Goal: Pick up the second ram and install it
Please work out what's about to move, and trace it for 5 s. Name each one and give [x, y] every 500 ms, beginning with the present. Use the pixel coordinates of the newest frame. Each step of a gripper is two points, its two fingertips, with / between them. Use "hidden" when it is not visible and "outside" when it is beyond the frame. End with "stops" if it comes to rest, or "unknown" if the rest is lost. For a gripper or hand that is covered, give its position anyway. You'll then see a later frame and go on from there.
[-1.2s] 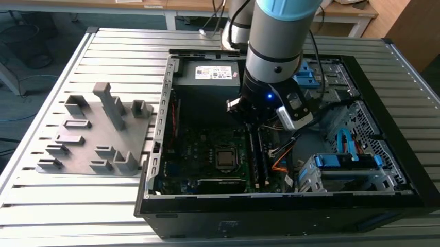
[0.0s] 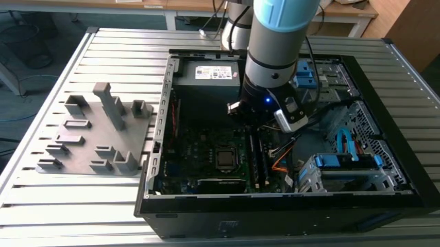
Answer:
gripper: [252, 132]/[252, 132] [252, 132]/[252, 132] [252, 133]/[252, 133] [252, 133]/[252, 133] [253, 130]/[252, 130] [253, 136]/[253, 136] [254, 143]/[254, 143] [255, 150]/[255, 150] [256, 158]/[256, 158] [257, 164]/[257, 164] [256, 168]/[256, 168]

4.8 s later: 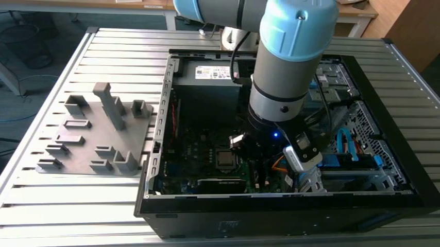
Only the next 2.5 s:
gripper: [257, 166]/[256, 166] [256, 169]/[256, 169] [257, 167]/[257, 167] [258, 162]/[258, 162] [257, 154]/[257, 154] [256, 148]/[256, 148]

